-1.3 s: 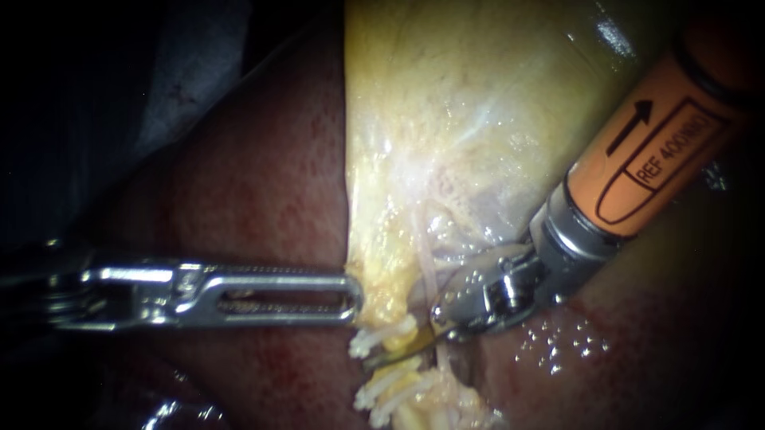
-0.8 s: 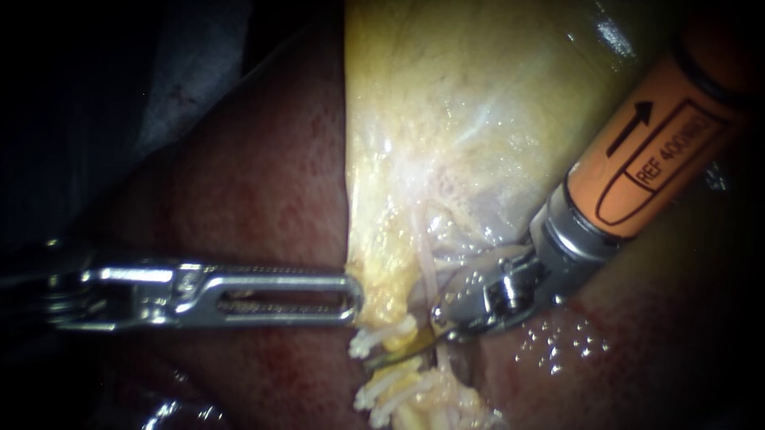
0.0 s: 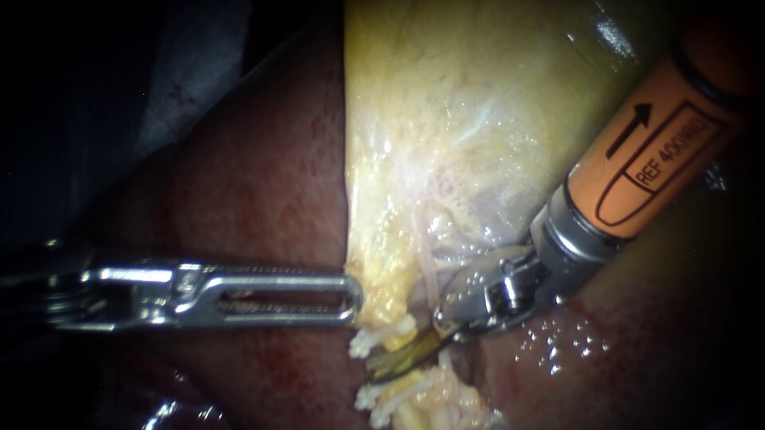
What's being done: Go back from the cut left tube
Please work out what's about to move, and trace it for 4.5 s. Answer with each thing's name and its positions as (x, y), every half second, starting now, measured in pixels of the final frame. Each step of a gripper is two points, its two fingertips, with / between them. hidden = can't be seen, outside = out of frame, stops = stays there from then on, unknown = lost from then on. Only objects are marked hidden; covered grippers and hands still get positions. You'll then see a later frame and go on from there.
yellow clipped tube: (384, 311) (384, 311) (382, 308) (381, 306) (383, 303) (387, 299) (392, 296) (400, 293) (410, 289) (418, 285)
left gripper: (361, 301)/(359, 294) (360, 301)/(357, 294) (358, 300)/(355, 292) (356, 298)/(353, 291) (358, 294)/(356, 287) (364, 289)/(362, 282) (369, 284)/(367, 277) (380, 278)/(377, 271) (393, 272)/(391, 264) (404, 268)/(402, 259)
right gripper: (367, 363)/(368, 381) (372, 365)/(374, 388) (412, 338)/(422, 368) (452, 311)/(470, 348) (483, 282)/(506, 329) (508, 251)/(535, 310) (533, 221)/(564, 291) (543, 209)/(576, 284) stops

